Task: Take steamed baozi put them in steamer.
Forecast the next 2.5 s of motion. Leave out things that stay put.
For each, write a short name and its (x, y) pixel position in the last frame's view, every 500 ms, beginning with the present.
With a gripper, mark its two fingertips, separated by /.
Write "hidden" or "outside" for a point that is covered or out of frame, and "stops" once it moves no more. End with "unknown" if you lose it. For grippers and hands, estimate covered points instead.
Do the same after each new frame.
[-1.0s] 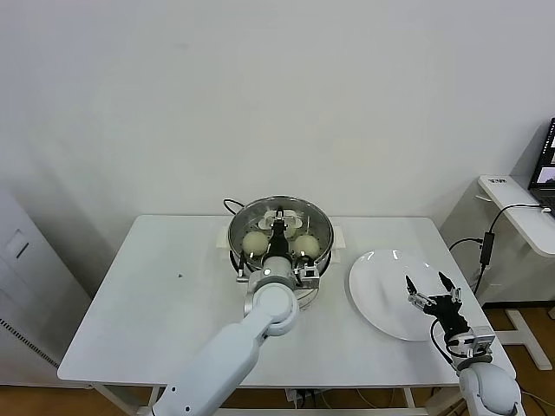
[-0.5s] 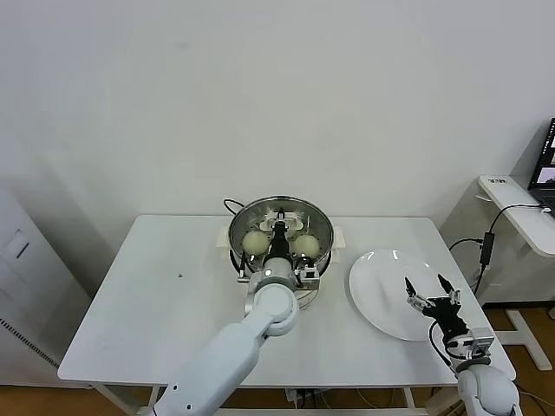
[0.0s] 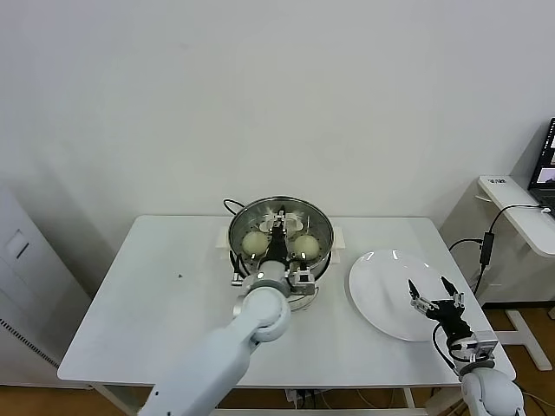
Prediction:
robot's left gripper: (280, 209)/(281, 221) (268, 202)/(284, 232) (197, 184)/(231, 199) (149, 237)/(182, 242) (156, 266)/(186, 269) (161, 279)/(191, 281)
robot's right gripper: (446, 276)/(414, 278) (446, 276)/(415, 277) (451, 269)/(419, 268) (454, 269)/(421, 269) (450, 272)/(417, 272) (448, 274)/(415, 273)

